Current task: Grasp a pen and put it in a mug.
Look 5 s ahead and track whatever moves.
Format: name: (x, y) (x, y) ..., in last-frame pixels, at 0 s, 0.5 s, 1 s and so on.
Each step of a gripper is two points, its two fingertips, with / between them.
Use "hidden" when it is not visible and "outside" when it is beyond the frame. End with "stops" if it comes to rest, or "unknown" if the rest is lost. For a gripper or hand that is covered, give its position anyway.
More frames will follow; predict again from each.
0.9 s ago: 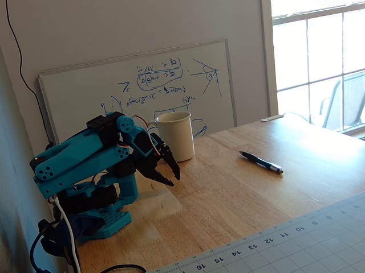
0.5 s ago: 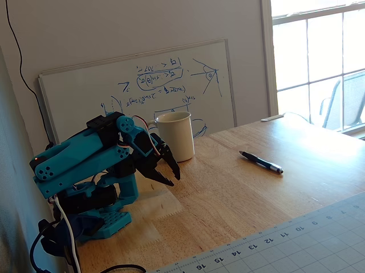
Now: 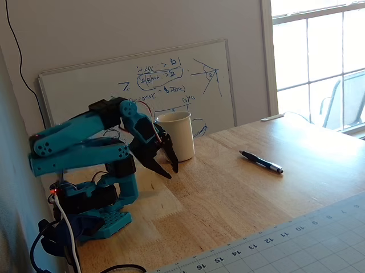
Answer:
black and silver pen: (261, 162) (261, 162) (261, 162) (261, 162) (261, 162) (261, 162) (253, 165) (254, 153) (252, 112) (233, 82) (212, 71)
gripper: (172, 178)/(175, 175) (194, 157)/(210, 148) (227, 161)/(247, 152) (239, 163)/(259, 153) (241, 169)/(261, 160) (241, 170)/(260, 161) (244, 168)/(248, 166) (247, 153)/(250, 151) (250, 112)/(252, 109) (237, 85)/(234, 85) (215, 55)/(212, 56)

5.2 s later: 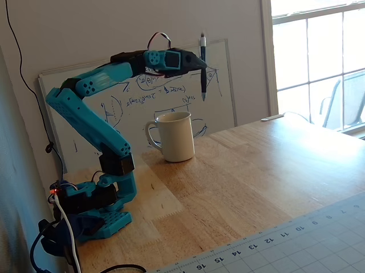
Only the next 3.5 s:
black and silver pen: (204, 67) (179, 85) (174, 106) (177, 128) stops
gripper: (205, 67)/(202, 67) (178, 80)/(175, 81) (173, 96)/(170, 97) (174, 84)/(168, 85) (201, 92)/(200, 91) (204, 138)/(204, 138) (184, 176)/(184, 176) (176, 185)/(176, 185)

